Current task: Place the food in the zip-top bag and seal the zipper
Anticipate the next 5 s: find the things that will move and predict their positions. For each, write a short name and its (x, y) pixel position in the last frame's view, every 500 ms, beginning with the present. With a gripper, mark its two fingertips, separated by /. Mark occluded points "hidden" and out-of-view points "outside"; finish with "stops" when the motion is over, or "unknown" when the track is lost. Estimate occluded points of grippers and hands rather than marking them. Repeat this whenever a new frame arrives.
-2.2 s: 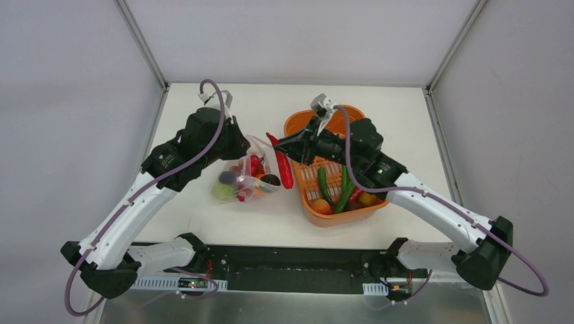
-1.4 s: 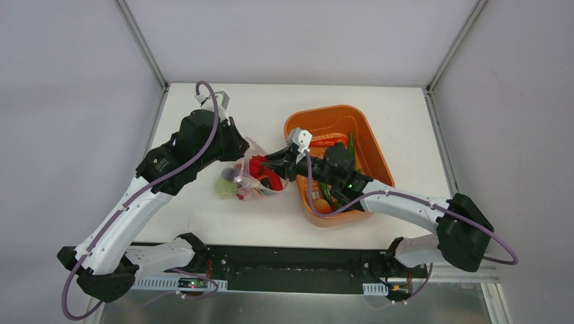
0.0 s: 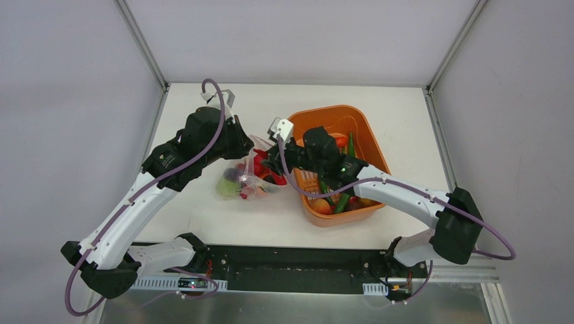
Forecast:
clear zip-top bag: (252, 171) (254, 171) (255, 171) (255, 171) (254, 171) (249, 172) (260, 153) (265, 161) (291, 190) (290, 189) (285, 185)
long red chili pepper: (271, 171) (268, 172) (265, 173) (265, 173) (264, 173) (256, 174) (255, 155) (260, 171) (296, 212) (293, 210) (281, 204)
robot's left gripper: (254, 142)/(254, 142) (254, 142)/(254, 142) (254, 142)/(254, 142) (254, 142)/(254, 142) (253, 143)/(253, 143) (245, 146)/(245, 146) (237, 156)/(256, 162) (212, 154)/(237, 164) (200, 150)/(229, 154) (208, 151)/(237, 155) (210, 152)/(238, 156)
robot's right gripper: (260, 162)/(265, 154) (265, 161)/(267, 156) (265, 167)/(268, 161) (303, 137)/(320, 126) (281, 162)/(291, 152) (274, 158)/(274, 158) (261, 114)/(261, 114) (259, 128)/(259, 128) (282, 154)/(282, 154) (276, 153)/(276, 153) (276, 148)/(276, 148)

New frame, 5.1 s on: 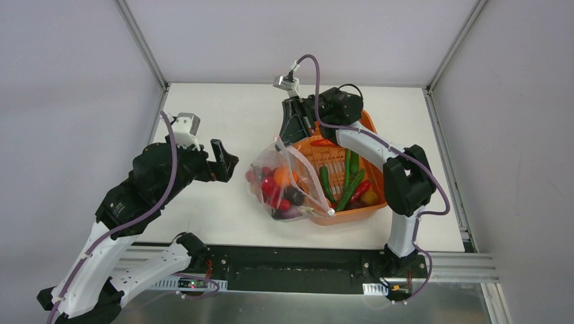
clear zip-top bag: (284, 184) (288, 189) (291, 194) (293, 196) (294, 198) (307, 225) (338, 259) (279, 200) (277, 195) (275, 190) (277, 188)
long red chili pepper: (279, 203) (282, 208) (285, 214) (287, 217) (289, 220) (302, 244) (352, 281) (269, 215) (265, 205) (261, 196) (262, 188)
robot's left gripper: (210, 152)/(239, 156) (212, 151)/(240, 155) (213, 151)/(242, 156) (217, 151)/(244, 157) (218, 151)/(246, 157) (224, 152)/(250, 159) (236, 155)/(259, 166) (241, 157)/(262, 173) (234, 153)/(256, 160) (262, 153)/(286, 154) (271, 157)/(286, 158)
robot's right gripper: (276, 147)/(276, 147) (282, 155)/(282, 155) (285, 161)/(285, 161) (287, 162)/(287, 162) (287, 165)/(287, 165) (305, 198)/(305, 198) (324, 225)/(324, 225) (261, 165)/(261, 165) (260, 146)/(260, 146) (262, 144)/(262, 144) (266, 144)/(266, 144)

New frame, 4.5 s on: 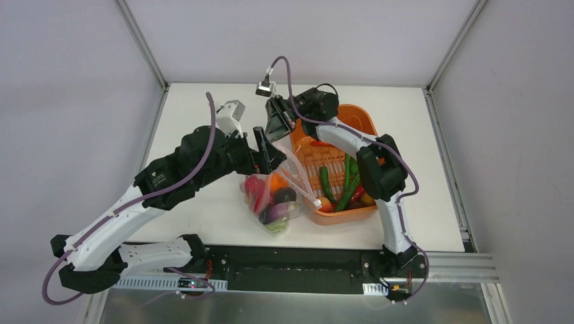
long red chili pepper: (261, 196) (262, 188) (263, 184) (262, 183) stops
robot's left gripper: (261, 153)/(286, 155) (270, 157)/(286, 158) (273, 155)/(273, 155) (262, 155)/(262, 155) (265, 154)/(265, 154) stops
robot's right gripper: (262, 144)/(262, 144) (265, 144)/(265, 144) (269, 142)/(269, 143) (281, 125)/(276, 132) (323, 86)/(316, 90) (339, 101)/(329, 99) (355, 107)/(358, 101) (338, 107)/(359, 112) (329, 129)/(342, 140) (338, 127)/(346, 139) (341, 127)/(346, 139)

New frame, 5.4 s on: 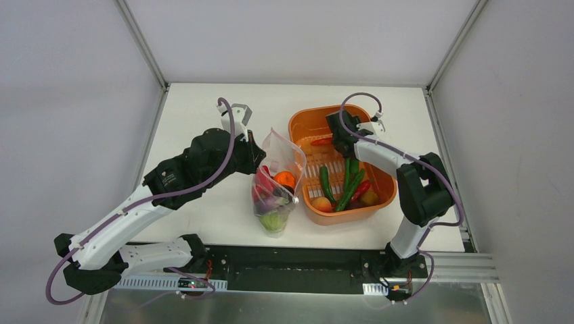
orange-red carrot: (330, 141) (330, 141) (330, 141) (329, 141) (329, 141) (329, 141) (329, 141) (328, 142) (328, 132) (313, 125) (288, 146)
robot's right gripper: (339, 129)/(345, 141) (342, 130)/(347, 141) (342, 129)/(347, 141) (333, 133)/(341, 148) (339, 129)/(346, 142) (339, 133)/(346, 143) (338, 134)/(344, 143) (338, 136)/(342, 140) (334, 123)/(339, 126) (330, 96)/(336, 96) (272, 138)/(278, 133)

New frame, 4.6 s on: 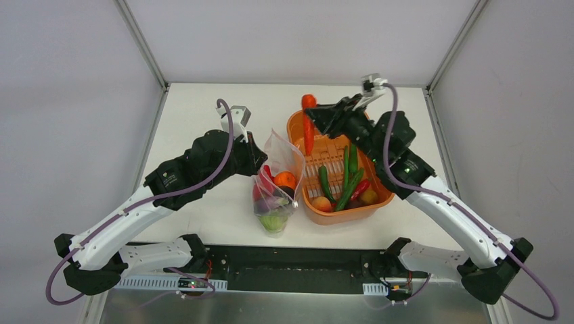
long red chili pepper: (265, 180) (265, 181) (264, 181) (264, 182) (265, 181) (265, 181) (263, 181) (262, 184) (262, 188) (262, 191) (265, 194)
orange-red carrot: (309, 124) (280, 154) (278, 165) (277, 174) (281, 174) (280, 174) (279, 174) (274, 174) (270, 174) (265, 175) (271, 177)
robot's left gripper: (267, 155)/(267, 155) (268, 155)/(268, 155) (268, 153)/(268, 153) (264, 151)/(264, 151) (267, 150)/(267, 150) (265, 150)/(265, 150) (265, 151)/(265, 151) (264, 151)/(264, 151) (246, 149)/(246, 149) (219, 150)/(241, 143) (284, 147)/(297, 180)
robot's right gripper: (307, 108)/(312, 107) (272, 140)/(277, 135) (269, 161)/(287, 140) (310, 181)/(323, 161) (294, 224)/(308, 207) (285, 220)/(302, 207) (281, 204)/(296, 195) (289, 196)/(289, 196) (293, 178)/(293, 178) (289, 186)/(289, 186) (295, 190)/(295, 190)

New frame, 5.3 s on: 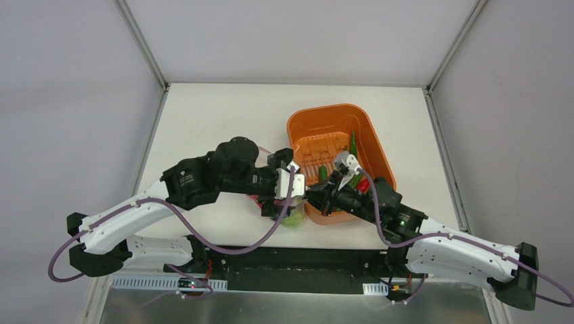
robot's left gripper: (299, 171)/(297, 207) (307, 179)/(306, 195) (307, 184)/(307, 192) (307, 185)/(307, 186) (309, 187)/(309, 188) (309, 189)/(309, 190) (309, 187)/(309, 188) (302, 181)/(302, 181) (289, 173)/(289, 174) (271, 164)/(272, 164) (258, 164)/(258, 165)
robot's right gripper: (296, 191)/(296, 191) (296, 191)/(296, 191) (296, 191)/(296, 191) (298, 190)/(298, 190) (297, 198)/(301, 189) (298, 193)/(300, 188) (301, 188)/(301, 188) (306, 184)/(306, 184) stops

